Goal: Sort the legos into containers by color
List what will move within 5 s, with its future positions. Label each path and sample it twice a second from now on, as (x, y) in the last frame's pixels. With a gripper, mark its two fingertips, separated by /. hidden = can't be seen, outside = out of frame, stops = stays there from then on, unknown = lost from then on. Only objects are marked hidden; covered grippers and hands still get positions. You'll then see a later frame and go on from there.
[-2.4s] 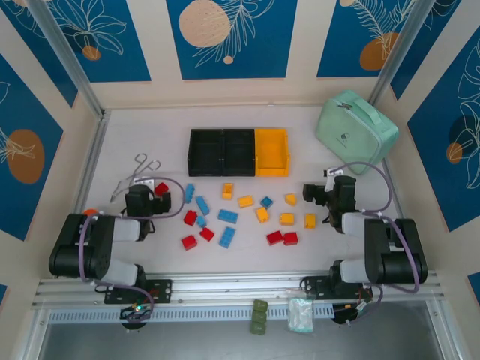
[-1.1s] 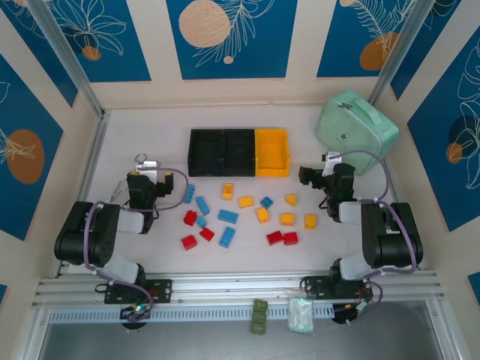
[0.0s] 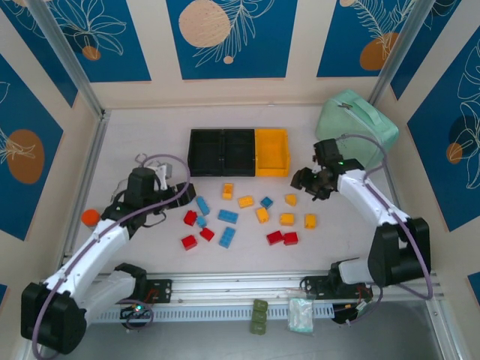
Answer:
small rounded yellow lego: (291, 200) (291, 200) (285, 185) (278, 171) (272, 157) (271, 157) stops
robot's left gripper: (180, 193)/(194, 190) (193, 214)/(208, 212) (195, 215)/(211, 212) (198, 214)/(213, 212) (201, 215)/(216, 213) (200, 215)/(215, 213) (199, 214)/(215, 212) (204, 212)/(219, 211) (225, 218)/(241, 221) (237, 223)/(253, 229) (237, 222)/(252, 228)
robot's right gripper: (297, 186)/(312, 192) (286, 195)/(300, 199) (287, 197)/(295, 198) (285, 188)/(293, 189) (271, 153)/(278, 155) (266, 153)/(275, 154) (267, 153)/(280, 155) (280, 176)/(299, 179) (304, 206)/(322, 212) (304, 213)/(319, 219) (306, 216)/(314, 219)

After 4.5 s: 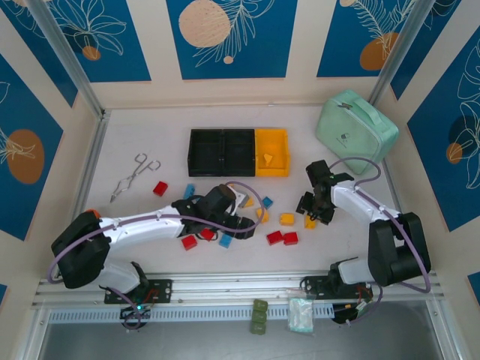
yellow lego brick: (311, 221) (308, 221) (298, 198) (287, 175) (279, 163) (275, 161) (275, 161) hidden (275, 161) stops
robot's left gripper: (237, 223)/(253, 229) (237, 222)/(252, 228) (235, 219)/(251, 224) (225, 216)/(243, 220) (219, 215)/(237, 219) (219, 216)/(236, 219) (215, 215)/(233, 218) (194, 221)/(213, 220) (176, 238)/(197, 234) (180, 241)/(194, 238) (179, 235)/(188, 233)
robot's right gripper: (304, 213)/(319, 219) (306, 216)/(314, 219) (302, 201)/(309, 203) (285, 170)/(292, 172) (276, 156)/(283, 157) (275, 155)/(282, 157) (269, 153)/(282, 155) (271, 167)/(284, 169) (273, 193)/(286, 195) (271, 195)/(283, 198) (268, 197)/(281, 199)

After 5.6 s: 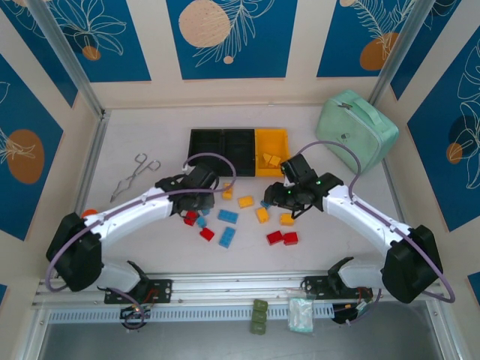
robot's left gripper: (197, 199)/(206, 198) (224, 172)/(233, 172) (232, 157)/(241, 158) (232, 160)/(243, 161) (230, 154)/(244, 155) (217, 169)/(232, 170) (205, 193)/(222, 194) (219, 210)/(239, 214) (220, 213)/(239, 220) (220, 211)/(234, 216) (205, 190)/(220, 193)
robot's right gripper: (269, 199)/(281, 202) (268, 202)/(280, 206) (270, 201)/(282, 205) (273, 202)/(285, 206) (273, 202)/(286, 206) (275, 204)/(289, 208) (270, 206)/(288, 210) (272, 211)/(290, 215) (272, 211)/(290, 215) (274, 211)/(292, 215) (263, 210)/(279, 212)

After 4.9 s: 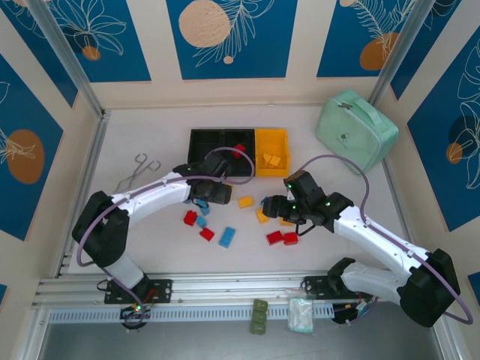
yellow lego brick: (262, 215) (262, 215) (262, 215) (262, 215) (262, 215) (262, 215) hidden hidden hidden (269, 157) (269, 152)
robot's left gripper: (209, 193)/(224, 196) (198, 166)/(213, 166) (197, 159)/(212, 159) (196, 161)/(211, 161) (195, 160)/(213, 160) (189, 170)/(207, 170) (185, 201)/(203, 198) (186, 207)/(203, 204) (198, 205)/(214, 203) (201, 207)/(217, 205) (201, 208)/(217, 206)
robot's right gripper: (267, 209)/(283, 213) (249, 203)/(265, 205) (249, 204)/(265, 205) (249, 204)/(266, 205) (250, 204)/(266, 205) (256, 204)/(273, 206) (259, 212)/(275, 213) (255, 213)/(262, 213) (261, 181)/(269, 182) (268, 159)/(275, 160) (267, 145)/(274, 147)

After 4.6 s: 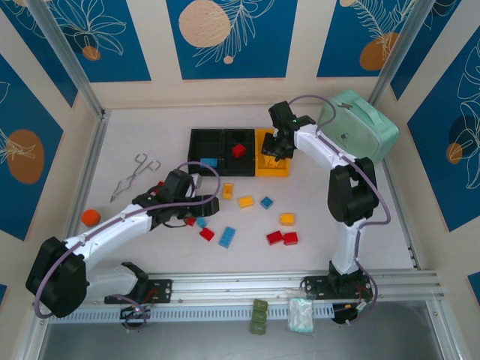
yellow lego brick: (269, 157) (269, 151) (271, 146) hidden (272, 144) stops
red lego brick: (161, 188) (161, 188) (161, 188) hidden hidden (161, 188) (163, 191) (167, 194) (181, 189) (223, 173) (236, 163)
robot's left gripper: (201, 208)/(217, 206) (201, 208)/(217, 206) (196, 208)/(213, 205) (170, 205)/(190, 200) (153, 191)/(174, 185) (152, 183)/(172, 177) (158, 190)/(174, 186) (164, 192)/(171, 191) (178, 187)/(185, 185) (223, 168)/(230, 168) (235, 158)/(242, 158)
robot's right gripper: (268, 153)/(275, 155) (267, 146)/(275, 148) (264, 146)/(276, 149) (258, 163)/(271, 165) (242, 194)/(256, 193) (246, 201)/(259, 200) (247, 203)/(260, 202) (246, 203)/(259, 203) (247, 203)/(260, 202) (265, 201)/(278, 202) (276, 202)/(289, 205)

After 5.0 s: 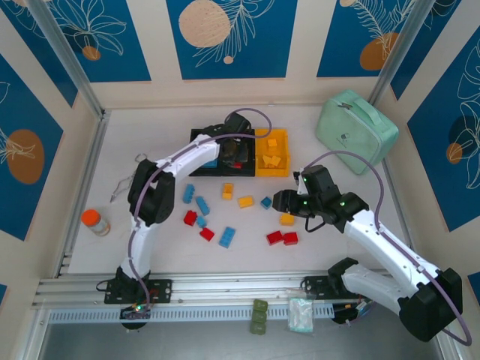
yellow lego brick: (287, 219) (287, 219) (287, 219) (287, 219) (287, 219) (283, 212) hidden hidden (270, 151) stops
robot's left gripper: (235, 158)/(242, 158) (233, 155)/(246, 155) (230, 162)/(244, 162) (218, 194)/(231, 195) (214, 212)/(227, 212) (216, 212)/(229, 212) (216, 214)/(229, 213) (212, 215)/(226, 214) (209, 216)/(223, 215) (204, 215)/(218, 214) (184, 220)/(202, 218)
robot's right gripper: (276, 202)/(289, 205) (277, 203)/(290, 206) (280, 207)/(294, 211) (285, 214)/(301, 218) (281, 219)/(297, 222) (278, 212)/(289, 213) (271, 177)/(281, 178) (269, 150)/(280, 152) (266, 148)/(280, 151) (266, 147)/(280, 149) (263, 171)/(278, 172)

